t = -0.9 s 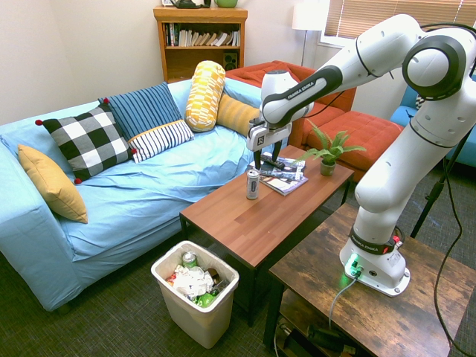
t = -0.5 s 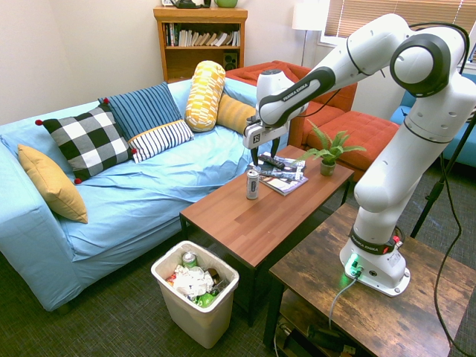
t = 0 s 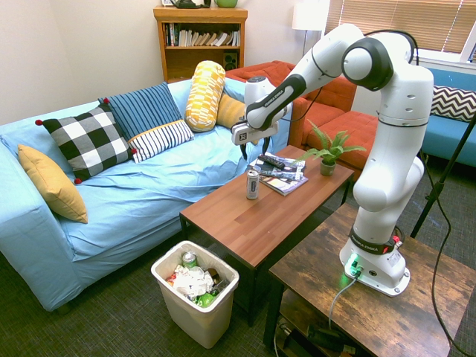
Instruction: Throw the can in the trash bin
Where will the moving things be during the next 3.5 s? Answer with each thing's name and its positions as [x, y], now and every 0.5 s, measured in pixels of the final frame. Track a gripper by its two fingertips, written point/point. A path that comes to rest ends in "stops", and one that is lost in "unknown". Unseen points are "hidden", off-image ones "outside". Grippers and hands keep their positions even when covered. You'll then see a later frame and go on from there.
silver drink can: [252, 184] [252, 184] [250, 185] [237, 186] [224, 188] [204, 212] [201, 256] [204, 259]
robot gripper: [245, 160]/[263, 154] [246, 173]/[263, 167] [245, 184]/[261, 178] [232, 186]/[246, 180] [219, 189]/[231, 181] [199, 214]/[210, 206] [196, 259]/[206, 250] [198, 263]/[209, 254]

